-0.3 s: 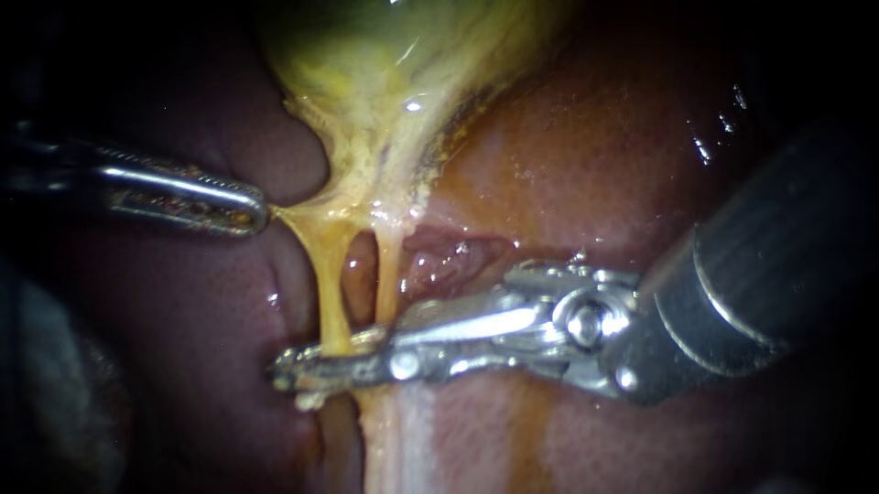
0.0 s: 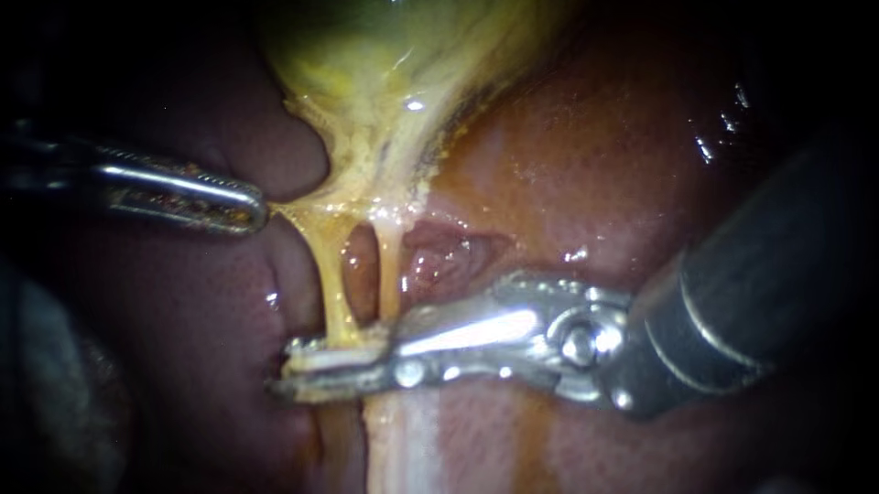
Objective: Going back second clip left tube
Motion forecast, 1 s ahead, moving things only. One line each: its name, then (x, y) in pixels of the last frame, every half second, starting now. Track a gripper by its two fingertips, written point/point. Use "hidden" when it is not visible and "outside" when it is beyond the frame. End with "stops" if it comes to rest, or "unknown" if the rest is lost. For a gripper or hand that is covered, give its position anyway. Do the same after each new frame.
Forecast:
white surgical clip: (334, 358) (354, 328) (354, 331)
right gripper: (288, 346)/(271, 390) (350, 250)/(315, 321) (457, 270)/(460, 366)

